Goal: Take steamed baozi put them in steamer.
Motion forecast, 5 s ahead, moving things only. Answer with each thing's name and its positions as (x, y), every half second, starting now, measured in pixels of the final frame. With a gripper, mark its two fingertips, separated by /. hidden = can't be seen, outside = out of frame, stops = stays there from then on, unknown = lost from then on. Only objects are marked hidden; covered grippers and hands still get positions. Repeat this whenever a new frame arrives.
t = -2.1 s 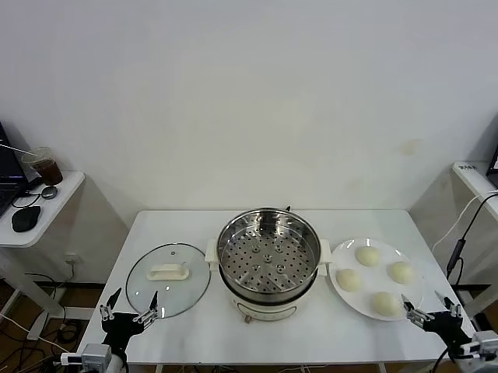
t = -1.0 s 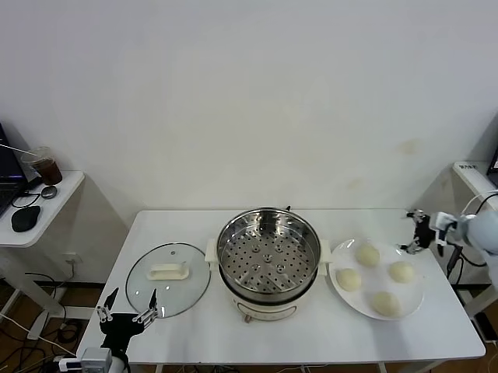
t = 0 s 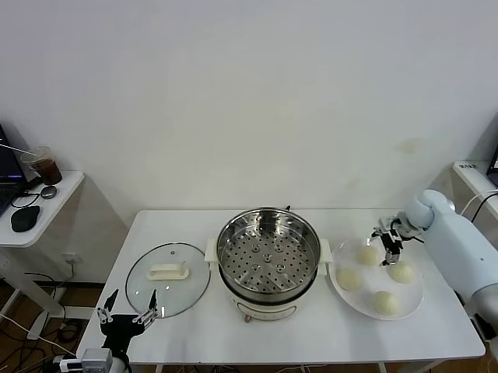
white baozi: (368, 256) (368, 256) (368, 256) (368, 256) (366, 255) (367, 247) (344, 211) (295, 189) (272, 206) (268, 225) (265, 232)
robot's right gripper: (370, 240)/(378, 264) (366, 242)/(374, 265) (365, 245)/(373, 268) (366, 249)/(372, 267) (367, 251)/(371, 263) (369, 241)/(371, 249) (329, 195)/(333, 204) (283, 188)/(292, 195) (265, 209)/(276, 213) (262, 226)/(273, 229) (258, 230)/(273, 234)

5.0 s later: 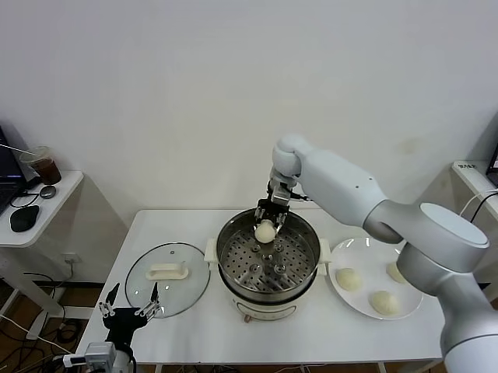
white baozi: (349, 280) (349, 280) (349, 280) (349, 280) (349, 280) (349, 280) (349, 280) (349, 280) (348, 279) (348, 277) (350, 262)
robot's right gripper: (258, 230)/(273, 234) (255, 222)/(281, 231) (261, 183)/(281, 204) (311, 179)/(319, 204) (346, 224)/(354, 250) (348, 250)/(355, 275) (347, 261)/(354, 286) (347, 266)/(354, 291) (346, 269)/(352, 293) (348, 271)/(351, 287) (353, 254)/(356, 269)

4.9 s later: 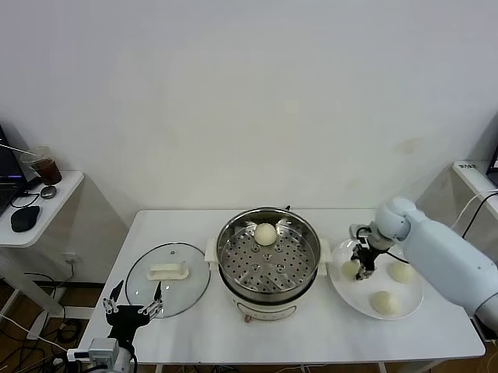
white baozi: (352, 270) (343, 229) (299, 226) (263, 236) (243, 248) (237, 253) stops
robot's left gripper: (122, 280)/(159, 281) (117, 277)/(154, 278) (114, 273)/(152, 274) (114, 272)/(152, 273) (115, 274)/(153, 274) (115, 273)/(153, 273) (115, 270)/(153, 270) (111, 276)/(149, 276) (110, 285)/(148, 284) (111, 289)/(148, 288) (113, 290)/(149, 290)
robot's right gripper: (352, 261)/(356, 276) (335, 218)/(340, 234) (289, 217)/(294, 233) (255, 236)/(259, 252) (241, 245)/(245, 262) (236, 242)/(241, 267) (252, 222)/(259, 249) (338, 216)/(350, 245) (391, 266)/(405, 296) (391, 280)/(403, 308) (381, 287)/(392, 314)

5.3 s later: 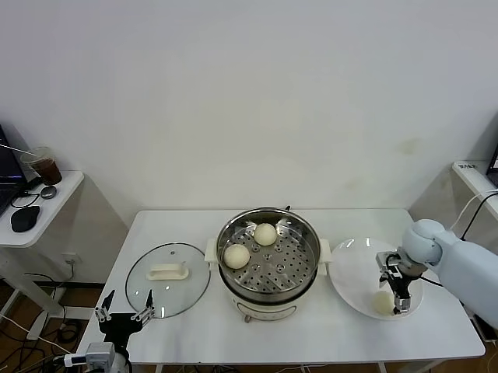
white baozi: (385, 303) (386, 302) (387, 301) (363, 249) (303, 205) (286, 239) (271, 268) (268, 278) stops
robot's left gripper: (114, 290)/(150, 289) (114, 290)/(150, 289) (115, 289)/(151, 289) (116, 285)/(152, 284) (113, 281)/(150, 281) (112, 281)/(150, 280) (111, 281)/(149, 280) (112, 282)/(149, 281) (113, 281)/(151, 280) (116, 281)/(153, 280) (116, 286)/(152, 285)
robot's right gripper: (380, 288)/(391, 315) (381, 295)/(389, 314) (385, 294)/(390, 307) (352, 236)/(357, 249) (290, 208)/(303, 219) (266, 242)/(283, 245) (262, 274)/(278, 273) (259, 283)/(280, 281) (255, 261)/(288, 264) (288, 201)/(307, 227) (366, 218)/(375, 245)

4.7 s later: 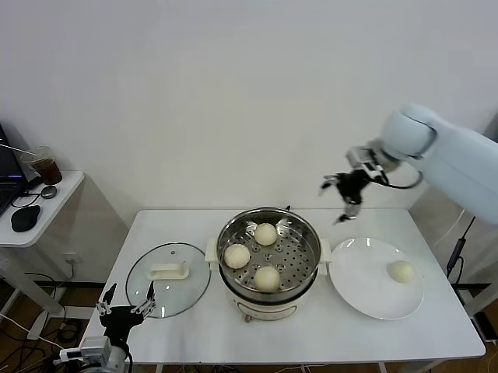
white baozi: (402, 272) (402, 272) (402, 272) (402, 272) (402, 272) (402, 272) (402, 271) (393, 258) (356, 221) (327, 218) (303, 233)
robot's left gripper: (115, 283)/(151, 282) (116, 290)/(152, 288) (115, 293)/(151, 291) (115, 295)/(150, 292) (115, 296)/(150, 293) (115, 296)/(150, 293) (115, 295)/(151, 293) (118, 292)/(153, 290) (115, 282)/(151, 281) (115, 277)/(152, 276) (114, 277)/(150, 276)
robot's right gripper: (330, 199)/(342, 227) (384, 233)/(392, 259) (393, 248)/(402, 274) (394, 253)/(404, 278) (394, 258)/(405, 282) (395, 261)/(406, 285) (397, 265)/(404, 282) (400, 261)/(404, 271) (360, 215)/(363, 226) (301, 211)/(306, 224) (287, 230)/(292, 243)

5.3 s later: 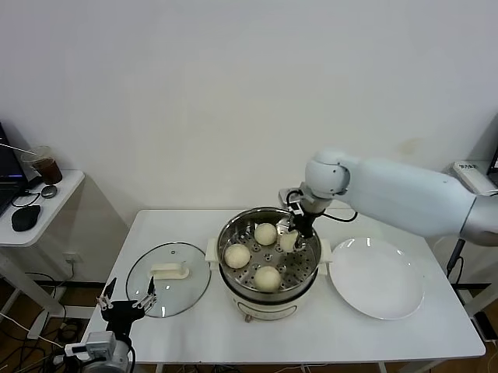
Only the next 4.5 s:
robot's left gripper: (115, 277)/(151, 276) (116, 278)/(152, 277) (114, 279)/(150, 278) (111, 281)/(148, 278) (106, 275)/(144, 271) (95, 263)/(134, 266) (133, 255)/(149, 272) (154, 255)/(160, 274) (160, 255)/(165, 274) (157, 252)/(162, 271)
robot's right gripper: (290, 239)/(294, 251) (288, 238)/(295, 258) (290, 222)/(299, 249) (298, 165)/(293, 195) (360, 134)/(332, 150) (406, 213)/(376, 211) (413, 246)/(382, 242) (417, 256)/(385, 250) (417, 259)/(385, 253) (418, 262)/(387, 255)

